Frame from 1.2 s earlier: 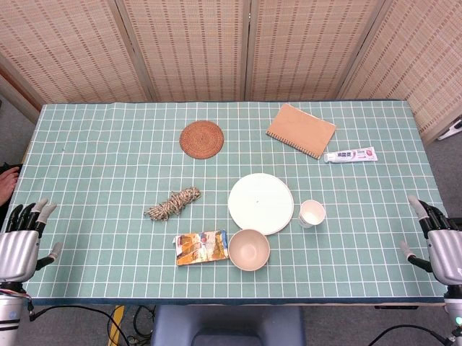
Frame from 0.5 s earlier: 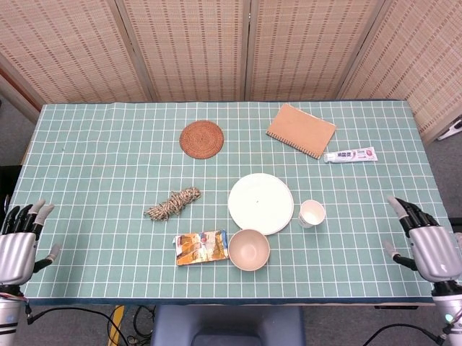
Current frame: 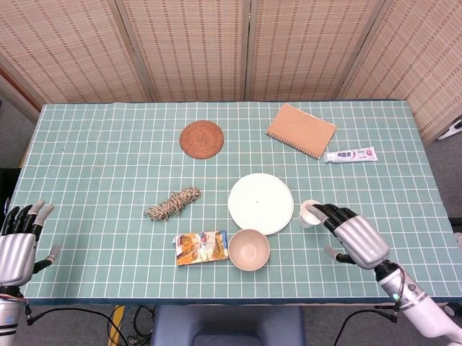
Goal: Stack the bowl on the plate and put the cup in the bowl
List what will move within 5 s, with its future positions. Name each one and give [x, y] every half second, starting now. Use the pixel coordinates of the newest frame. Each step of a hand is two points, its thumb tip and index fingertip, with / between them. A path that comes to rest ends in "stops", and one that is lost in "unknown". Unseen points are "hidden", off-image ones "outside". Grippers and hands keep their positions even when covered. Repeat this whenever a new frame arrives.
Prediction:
beige bowl: [249, 249] [249, 249] [249, 249] [248, 249] [250, 243] [257, 225] [265, 203] [266, 195] stops
right robot hand: [325, 247]/[306, 206] [293, 262]/[269, 235] [279, 266]/[259, 250] [272, 262]/[256, 249] [267, 258]/[255, 248] [271, 241]/[263, 232] [276, 221]/[271, 211] [277, 213]/[270, 203] [285, 215]/[267, 185] [313, 228]/[293, 192] [320, 231]/[300, 195]

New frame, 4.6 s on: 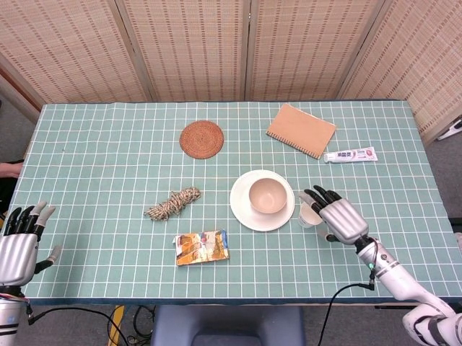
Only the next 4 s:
white paper cup: [311, 214] [311, 214] [308, 209] [297, 203] [276, 194] [266, 191] stops
left robot hand: [59, 247]/[55, 207] [58, 247]/[53, 208] [58, 247]/[53, 207] [57, 247]/[52, 206] [56, 248]/[52, 207] [55, 248]/[51, 209] [57, 247]/[52, 208] [62, 244]/[60, 205] [66, 243]/[65, 204]
right robot hand: [319, 231]/[300, 195] [320, 230]/[300, 195] [313, 220]/[300, 194] [299, 209]/[291, 189] [278, 200]/[269, 180] [270, 199]/[255, 173] [290, 200]/[273, 165] [338, 209]/[327, 171] [371, 222]/[365, 187]

